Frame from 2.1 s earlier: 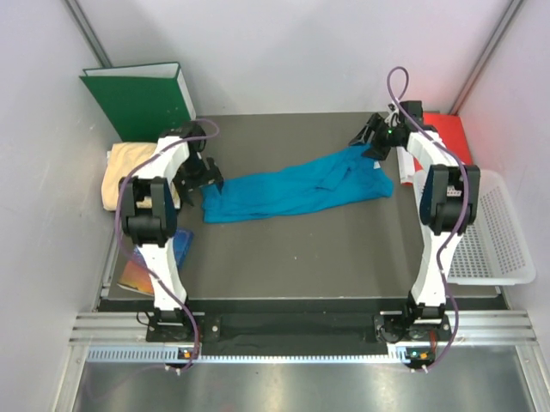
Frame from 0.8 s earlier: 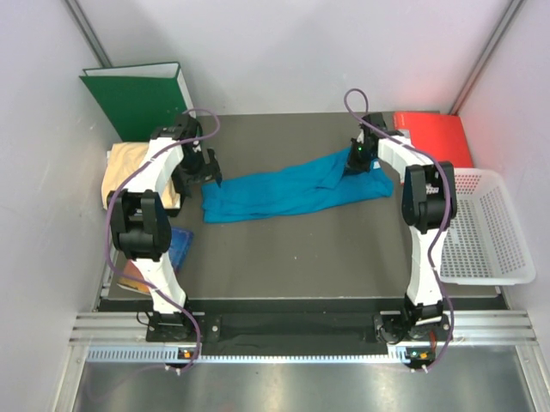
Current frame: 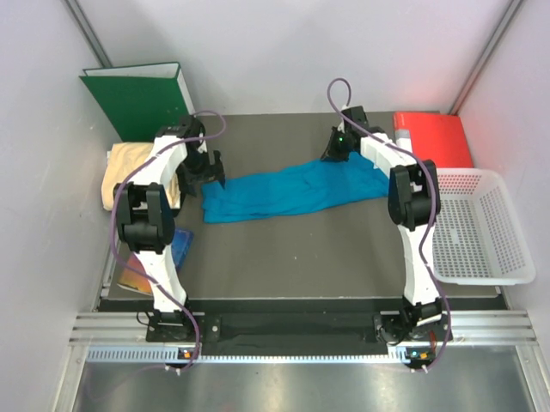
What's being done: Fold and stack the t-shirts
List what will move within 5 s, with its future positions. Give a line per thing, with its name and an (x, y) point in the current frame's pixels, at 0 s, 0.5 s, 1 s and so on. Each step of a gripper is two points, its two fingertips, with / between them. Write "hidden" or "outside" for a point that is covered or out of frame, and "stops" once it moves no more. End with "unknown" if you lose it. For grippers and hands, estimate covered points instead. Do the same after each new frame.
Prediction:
teal t-shirt: (302, 187) (302, 187) (302, 187) (288, 186) (283, 202) (283, 202) (283, 202) (281, 204) (296, 203) (302, 202) (302, 202)
robot's left gripper: (197, 195)/(224, 188) (230, 184)/(230, 184) (234, 186)/(234, 186) (224, 220)/(224, 220) (257, 255)/(257, 255) (251, 214)/(254, 214) (231, 214)/(252, 214) (225, 221)/(248, 221) (225, 218)/(250, 218) (248, 232)/(272, 230) (277, 276)/(298, 273)
robot's right gripper: (321, 160)/(321, 160) (343, 180)/(343, 180) (354, 204)/(354, 204) (342, 172)/(342, 172) (324, 154)/(327, 154) (317, 199)/(330, 204) (286, 236)/(299, 240) (274, 253)/(274, 253) (322, 234)/(328, 236) (327, 238)/(342, 240) (340, 217)/(356, 220)

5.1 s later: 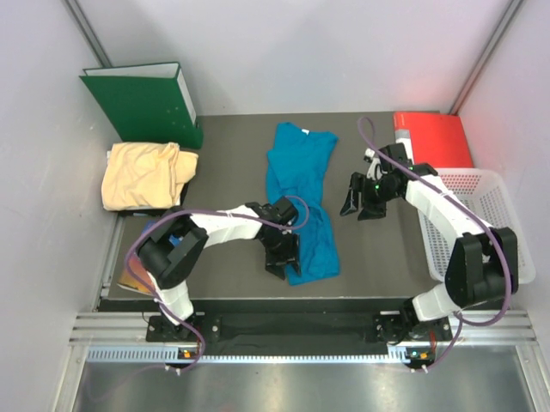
teal t-shirt: (302, 202) (300, 203) (297, 208) (295, 213) (295, 212) (295, 203) (296, 193) (296, 188) (296, 183) stops
robot's left gripper: (285, 278)/(300, 276) (286, 281)/(286, 281) (267, 293)/(267, 293) (263, 297)/(263, 297) (263, 298)/(263, 298) (270, 274)/(270, 274) (275, 241)/(275, 241) (274, 209)/(274, 209) (256, 185)/(282, 179) (243, 180)/(267, 172) (244, 185)/(268, 177)
robot's right gripper: (342, 214)/(358, 218) (346, 252)/(361, 256) (332, 280)/(345, 284) (301, 293)/(312, 296) (294, 296)/(294, 296) (305, 283)/(305, 283) (315, 236)/(315, 236) (316, 207)/(316, 207) (308, 177)/(322, 182) (320, 166)/(320, 166) (304, 191)/(304, 191)

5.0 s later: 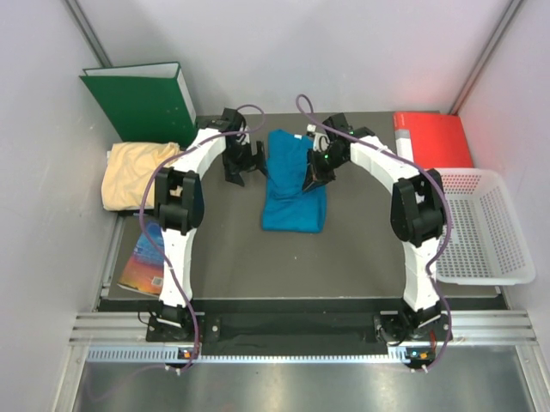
robot's left gripper: (244, 185)/(268, 177) (242, 185)/(265, 177) (238, 184)/(262, 176) (238, 185)/(261, 177) (246, 198)/(268, 188) (262, 210)/(272, 205) (269, 208)/(269, 208) (262, 212)/(277, 204) (255, 218)/(273, 209) (265, 225)/(265, 225) (263, 225)/(263, 225)
robot's right gripper: (304, 190)/(304, 190) (293, 198)/(293, 198) (301, 199)/(301, 199) (297, 166)/(297, 166) (323, 169)/(337, 172) (310, 217)/(320, 221) (313, 227)/(313, 227) (323, 231)/(329, 232) (317, 229)/(331, 232) (312, 228)/(315, 229) (317, 232)/(317, 232)

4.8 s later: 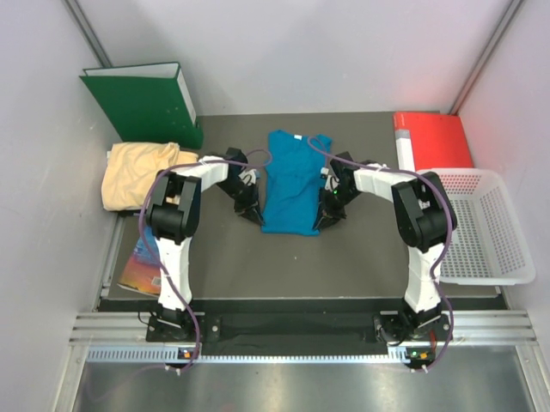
teal t-shirt: (295, 183) (295, 179) (298, 172) (298, 167) (298, 163) stops
robot's left gripper: (265, 224)/(265, 224) (258, 207)/(258, 207) (269, 168)/(269, 168) (269, 145)/(269, 145) (267, 142)/(274, 138) (255, 153)/(273, 141) (270, 156)/(288, 145) (287, 155)/(301, 139) (294, 170)/(305, 150) (290, 170)/(302, 151) (287, 147)/(297, 130)
robot's right gripper: (315, 230)/(315, 230) (316, 217)/(317, 217) (321, 182)/(321, 182) (320, 158)/(321, 158) (321, 146)/(322, 146) (317, 132)/(332, 137) (328, 135)/(328, 135) (318, 161)/(318, 161) (313, 160)/(313, 160) (319, 155)/(319, 155) (323, 158)/(323, 158)

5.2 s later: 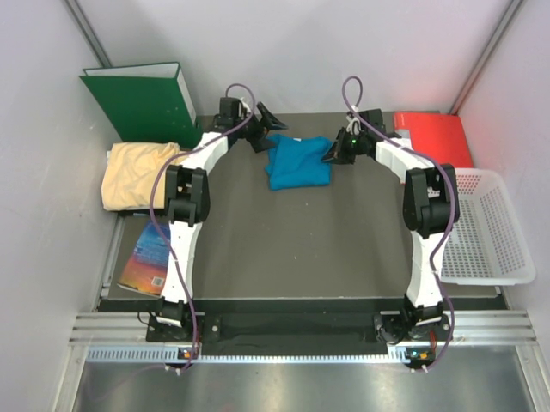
robot's left gripper: (276, 144)/(287, 127) (272, 150)/(281, 135) (273, 149)/(282, 136) (278, 150)/(286, 138) (278, 145)/(286, 133) (278, 143)/(284, 133) (286, 145)/(286, 145) (279, 142)/(279, 142) (274, 145)/(274, 145) (262, 145)/(271, 131) (262, 128)/(266, 123)
robot's right gripper: (321, 161)/(321, 161) (316, 169)/(316, 169) (312, 173)/(312, 173) (310, 178)/(310, 178) (308, 177)/(308, 177) (306, 178)/(306, 178) (306, 178)/(306, 178) (306, 178)/(306, 178) (306, 178)/(306, 178) (306, 178)/(306, 178) (299, 147)/(299, 147)

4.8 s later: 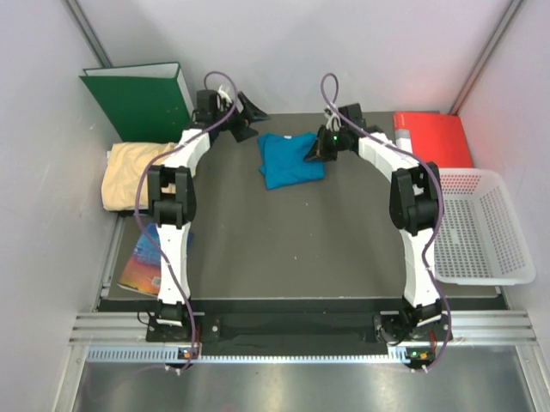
robot's left gripper: (258, 132)/(269, 117) (276, 142)/(276, 142) (292, 181)/(292, 181) (294, 192)/(294, 192) (275, 170)/(277, 169) (183, 150)/(210, 142) (146, 177)/(173, 165) (132, 221)/(153, 199) (141, 235)/(148, 207) (141, 231)/(145, 203) (151, 216)/(156, 191)
robot's right gripper: (303, 160)/(303, 160) (302, 158)/(302, 158) (308, 148)/(308, 148) (306, 149)/(306, 149) (313, 156)/(313, 156) (318, 156)/(318, 156) (285, 168)/(286, 168) (281, 174)/(282, 174) (279, 178)/(286, 178) (280, 177)/(289, 177) (281, 174)/(290, 175)

